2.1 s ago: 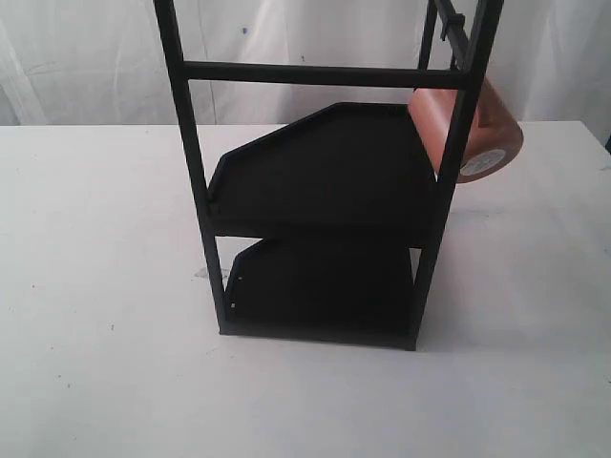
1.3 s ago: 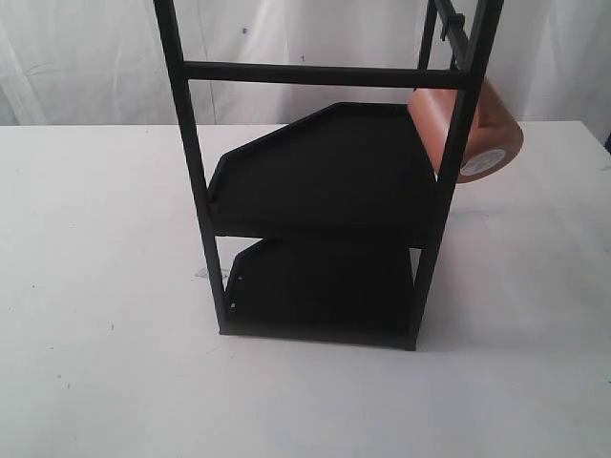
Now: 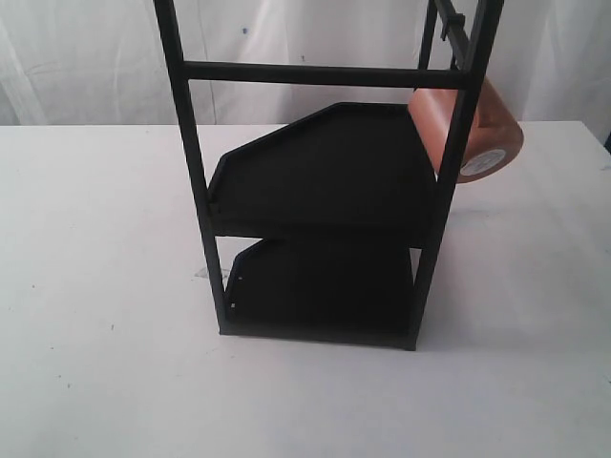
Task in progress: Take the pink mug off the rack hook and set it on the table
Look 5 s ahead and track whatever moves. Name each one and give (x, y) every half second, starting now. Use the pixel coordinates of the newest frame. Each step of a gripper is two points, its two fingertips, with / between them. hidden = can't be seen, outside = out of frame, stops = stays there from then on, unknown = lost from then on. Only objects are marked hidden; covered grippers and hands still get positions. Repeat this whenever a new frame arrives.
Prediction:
pink mug: (466, 126) (466, 126) (466, 126) (466, 126) (466, 126) (466, 126) (465, 125) (466, 122) (469, 119) (478, 115) (495, 110)
robot's right gripper: outside outside outside (603, 89)/(603, 89) (525, 88)/(559, 81) (499, 67)/(551, 60) (461, 93)/(507, 84) (468, 101)/(484, 98) (470, 100)/(483, 97) (479, 83)/(490, 81) (487, 70)/(498, 68)

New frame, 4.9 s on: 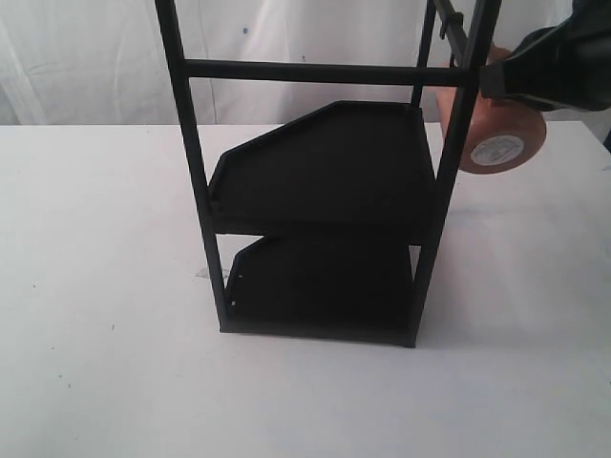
pink mug: (490, 113) (518, 102) (556, 113) (609, 114) (567, 169) (522, 224) (490, 266) (488, 285) (476, 293) (468, 294) (478, 325)
robot's right gripper: (483, 76)/(495, 73) (489, 69)/(498, 66) (522, 83)/(530, 80) (582, 99)/(592, 96) (553, 203)/(561, 203) (500, 237)/(507, 235) (448, 268)/(454, 265) (452, 300)/(458, 297) (436, 302)/(441, 298) (428, 307)/(438, 300) (417, 349)/(436, 333)

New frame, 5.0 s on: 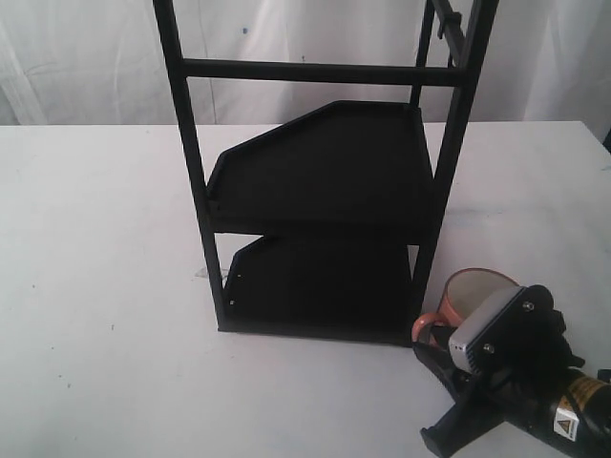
robot's right gripper: (417, 349)/(436, 333) (417, 352)/(437, 335) (414, 373)/(435, 359) (496, 258)/(497, 258) outside outside outside outside outside outside outside

